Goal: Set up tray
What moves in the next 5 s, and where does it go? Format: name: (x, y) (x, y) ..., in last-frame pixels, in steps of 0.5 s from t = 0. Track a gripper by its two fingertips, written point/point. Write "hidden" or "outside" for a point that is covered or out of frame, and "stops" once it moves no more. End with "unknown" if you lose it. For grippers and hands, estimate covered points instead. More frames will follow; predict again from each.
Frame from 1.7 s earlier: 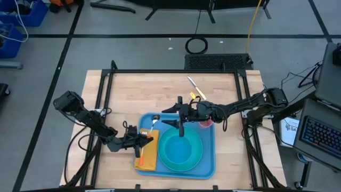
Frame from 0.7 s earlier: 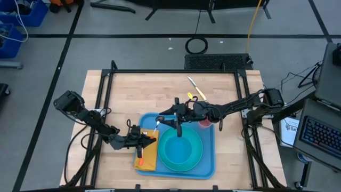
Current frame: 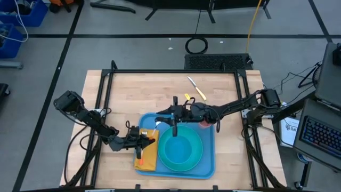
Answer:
spoon with orange handle: (155, 130) (155, 130) (156, 131) (156, 133) (156, 129) (156, 134) (151, 144) (149, 146) stops
robot's left gripper: (155, 140)/(155, 141) (155, 142)/(155, 143) (154, 146)/(154, 147) (152, 155)/(152, 156) (149, 159)/(149, 161) (141, 167)/(139, 170) stops
robot's right gripper: (156, 116)/(157, 113) (156, 116)/(156, 116) (158, 116)/(158, 115) (158, 114)/(158, 114) (160, 112)/(160, 112) (158, 116)/(158, 116) (149, 126)/(149, 126) (144, 131)/(144, 131) (145, 131)/(145, 131) stops

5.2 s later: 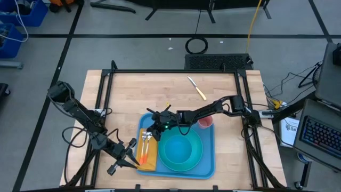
robot's right gripper: (147, 130)/(147, 130) (147, 130)/(147, 129) (147, 131)/(148, 130) (146, 131)/(146, 129) (145, 130)/(145, 128) (144, 130)/(144, 128) (160, 101)/(161, 100) (190, 80)/(191, 79) (195, 85)/(199, 82) (201, 90)/(204, 87) (200, 93)/(203, 90)

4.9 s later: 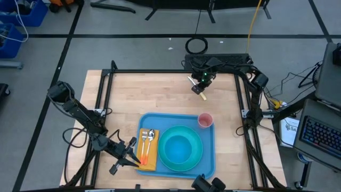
knife with cream handle: (197, 89) (196, 88) (194, 87) (192, 86) (181, 82) (171, 97) (175, 123) (184, 138) (182, 144) (177, 147) (174, 147)
robot's left gripper: (141, 164)/(139, 167) (141, 164)/(139, 167) (141, 164)/(139, 167) (141, 164)/(139, 167) (141, 164)/(139, 167) (141, 164)/(139, 167) (143, 159)/(142, 162) (154, 142)/(153, 144) (167, 143)/(165, 149) (175, 150)/(171, 160) (176, 148)/(173, 157)
robot's right gripper: (200, 92)/(203, 89) (201, 96)/(204, 93) (202, 95)/(203, 94) (198, 92)/(199, 91) (192, 87)/(193, 86) (173, 105)/(173, 104) (179, 130)/(178, 129) (186, 148)/(184, 146) (181, 150)/(179, 147) (177, 152)/(175, 150) (173, 151)/(172, 149)

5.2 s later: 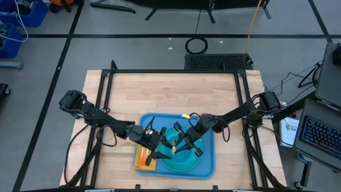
knife with cream handle: (174, 147) (174, 146) (174, 146) (173, 145) (173, 145) (173, 145) (169, 142) (165, 139) (162, 136) stops
robot's left gripper: (175, 150)/(172, 159) (175, 151)/(173, 156) (174, 152)/(173, 154) (175, 150)/(174, 152) (174, 149)/(173, 151) (172, 149)/(172, 151) (168, 145)/(168, 147) (162, 141)/(162, 142) (159, 140)/(160, 141) stops
robot's right gripper: (173, 151)/(172, 149) (172, 150)/(171, 148) (171, 150)/(170, 148) (172, 150)/(170, 147) (172, 150)/(169, 147) (172, 150)/(169, 146) (169, 145)/(167, 141) (167, 139)/(166, 136) (169, 133)/(167, 129) (167, 128)/(166, 124) (169, 132)/(168, 128)

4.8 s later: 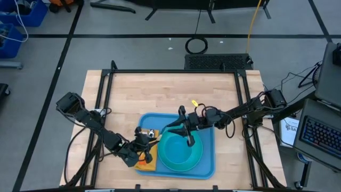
knife with cream handle: (161, 135) (161, 137) (162, 136) (162, 136) (162, 135) (163, 136) (163, 138) (164, 143) stops
robot's left gripper: (158, 139)/(159, 141) (158, 140)/(159, 141) (159, 139)/(160, 141) (159, 139)/(160, 141) (160, 140)/(160, 141) (159, 138)/(161, 142) (154, 137)/(155, 140) (155, 133)/(155, 133) stops
robot's right gripper: (168, 130)/(167, 126) (168, 127)/(168, 123) (168, 129)/(167, 125) (167, 127)/(167, 124) (167, 125)/(167, 125) (166, 123)/(166, 123) (166, 124)/(166, 124) (167, 131)/(167, 131) stops

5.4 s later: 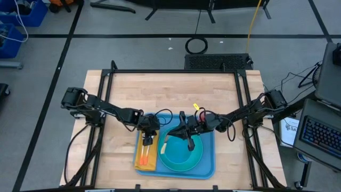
knife with cream handle: (165, 145) (165, 145) (164, 146) (161, 149) (151, 152) (149, 149) (150, 148) (150, 148) stops
robot's left gripper: (156, 134)/(156, 134) (155, 133)/(155, 133) (157, 132)/(157, 132) (156, 129)/(156, 130) (146, 137)/(146, 138) (141, 138)/(142, 138) stops
robot's right gripper: (168, 132)/(168, 132) (168, 132)/(168, 132) (168, 132)/(168, 132) (165, 135)/(165, 135) (148, 139)/(148, 139) (147, 134)/(147, 134) (148, 133)/(148, 133) (149, 132)/(149, 132) (150, 129)/(150, 129) (152, 127)/(152, 127) (154, 126)/(154, 126)

